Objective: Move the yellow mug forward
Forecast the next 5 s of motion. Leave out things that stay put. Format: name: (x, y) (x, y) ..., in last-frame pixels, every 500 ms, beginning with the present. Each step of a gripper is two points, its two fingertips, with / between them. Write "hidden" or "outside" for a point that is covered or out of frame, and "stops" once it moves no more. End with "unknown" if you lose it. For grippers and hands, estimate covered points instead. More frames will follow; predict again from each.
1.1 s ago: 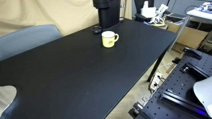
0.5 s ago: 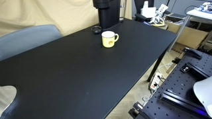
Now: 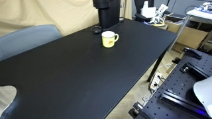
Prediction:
yellow mug: (109, 39) (109, 39) (109, 39) (109, 39) (109, 39) (109, 39) (108, 39) (107, 40) (109, 41) (113, 46) (117, 49)
robot gripper: outside outside outside (112, 26)/(111, 21) (110, 30)/(109, 25) (107, 34)/(107, 29) (106, 35)/(106, 34) (107, 36)/(107, 35) (108, 37)/(108, 36) (112, 41)/(112, 40) (116, 44)/(115, 43)

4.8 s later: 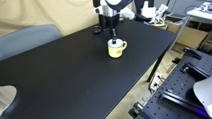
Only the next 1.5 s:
robot gripper: (114, 43)/(114, 42) (117, 45)/(117, 43) (118, 44)/(117, 39) (122, 36)/(120, 28)

